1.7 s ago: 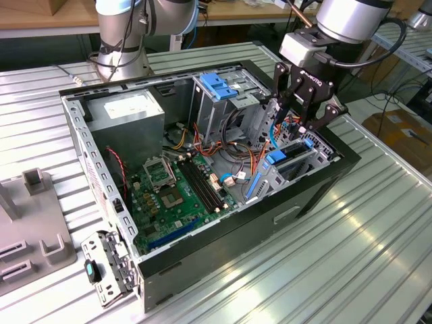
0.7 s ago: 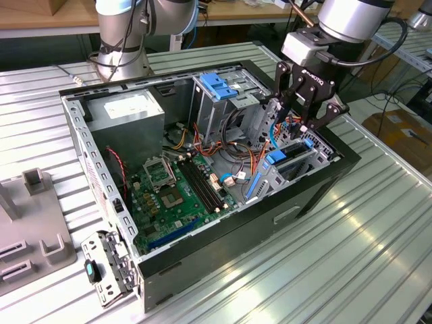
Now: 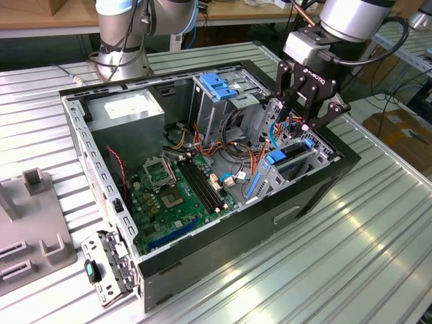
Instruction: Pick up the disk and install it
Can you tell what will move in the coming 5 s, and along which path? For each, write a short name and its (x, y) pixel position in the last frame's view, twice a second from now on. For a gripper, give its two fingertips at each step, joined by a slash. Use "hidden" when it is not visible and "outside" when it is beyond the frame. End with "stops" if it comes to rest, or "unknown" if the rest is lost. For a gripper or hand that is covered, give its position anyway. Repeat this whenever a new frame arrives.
gripper: (283, 120)/(298, 134) (283, 120)/(298, 134) (283, 120)/(298, 134) (285, 120)/(299, 133) (288, 119)/(302, 132) (290, 119)/(304, 132) (290, 120)/(305, 134) (290, 121)/(305, 134) (291, 122)/(303, 134) (296, 127)/(298, 129) (296, 127)/(298, 129)

